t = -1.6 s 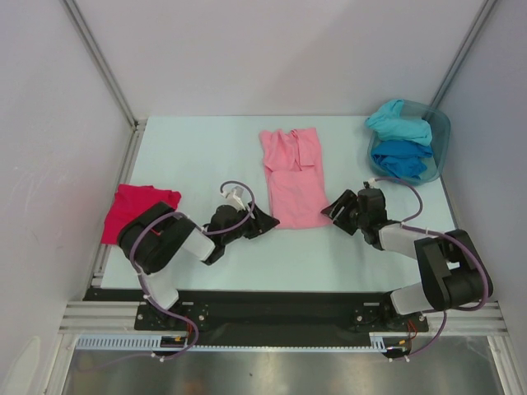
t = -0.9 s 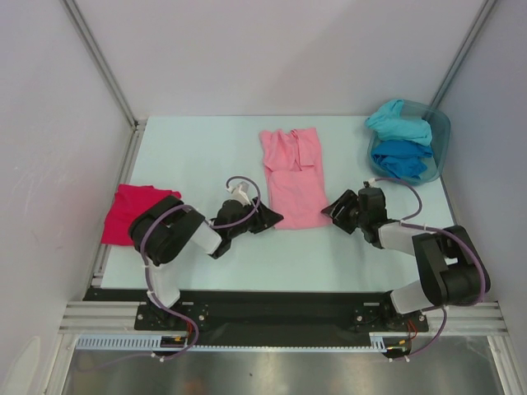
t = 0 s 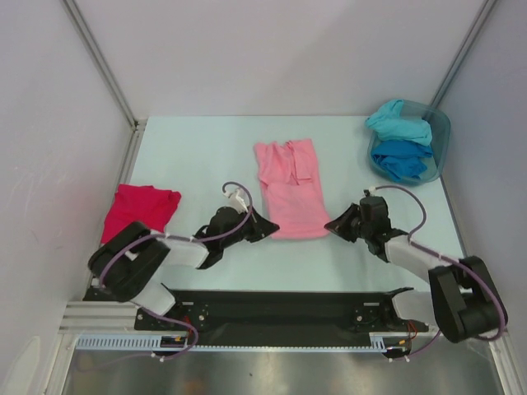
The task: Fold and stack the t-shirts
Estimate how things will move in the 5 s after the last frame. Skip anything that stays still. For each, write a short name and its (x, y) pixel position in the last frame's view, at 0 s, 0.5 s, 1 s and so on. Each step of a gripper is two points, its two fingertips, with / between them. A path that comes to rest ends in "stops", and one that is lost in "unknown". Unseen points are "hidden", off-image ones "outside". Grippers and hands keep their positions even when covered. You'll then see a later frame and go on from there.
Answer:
pink t-shirt: (291, 189) (285, 190) (282, 187) (281, 181) (280, 176) (282, 169) stops
robot's left gripper: (278, 227)/(278, 227) (270, 243)/(270, 243) (263, 201)/(263, 201) (256, 180)/(256, 180) (253, 160)/(260, 157) (246, 158)/(256, 154) (245, 155)/(254, 151) (263, 171)/(272, 168) (262, 170)/(271, 167) (256, 146)/(264, 143) (259, 150)/(267, 147)
robot's right gripper: (327, 226)/(327, 226) (324, 233)/(324, 233) (313, 189)/(313, 189) (303, 163)/(303, 163) (300, 149)/(300, 149) (296, 137)/(297, 138) (296, 141)/(302, 146) (298, 141)/(310, 151) (300, 141)/(313, 152) (297, 140)/(308, 150) (293, 137)/(304, 146)

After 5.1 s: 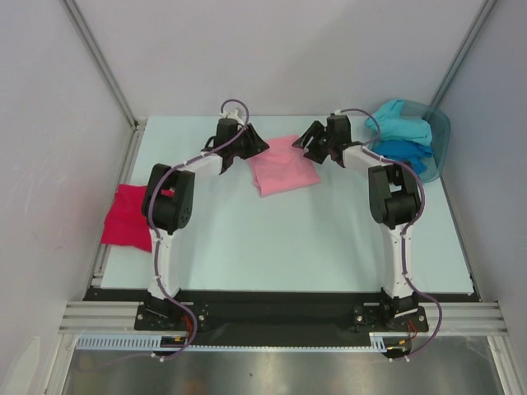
pink t-shirt: (282, 165) (282, 165) (282, 165) (282, 165) (282, 165) (282, 165) (282, 165) (281, 167) (273, 169) (240, 160) (188, 188)
robot's left gripper: (260, 150)/(268, 146) (247, 143)/(254, 139) (244, 171)/(251, 167) (246, 172)/(253, 168) (250, 174)/(257, 169) (251, 179)/(261, 172) (261, 177)/(272, 171) (266, 178)/(270, 176) (259, 180)/(259, 180) (221, 161)/(221, 161) (166, 192)/(166, 192)
robot's right gripper: (294, 145)/(305, 155) (302, 139)/(312, 149) (319, 146)/(329, 157) (313, 152)/(323, 163) (305, 153)/(314, 163) (303, 153)/(312, 164) (301, 154)/(310, 164) (300, 166)/(301, 168) (294, 175)/(294, 175) (264, 156)/(264, 156) (208, 196)/(208, 196)

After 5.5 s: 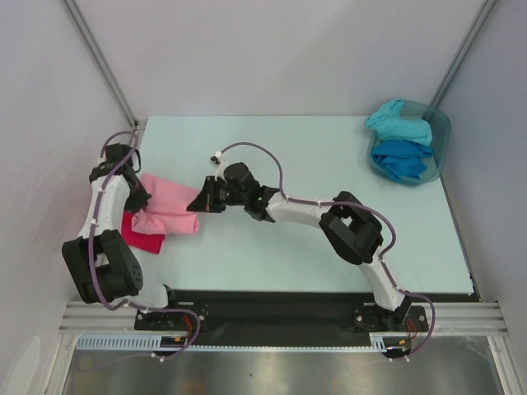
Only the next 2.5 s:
pink t-shirt: (166, 206) (153, 204) (146, 187) (146, 213) stops
robot's left gripper: (139, 211)/(139, 211) (125, 208)/(125, 208) (113, 192)/(113, 192) (110, 223)/(113, 221) (77, 223)/(88, 214) (111, 184)/(124, 177)
robot's right gripper: (190, 208)/(190, 208) (177, 205)/(177, 205) (167, 191)/(167, 191) (170, 223)/(170, 223) (175, 220)/(182, 221) (171, 215)/(182, 216)

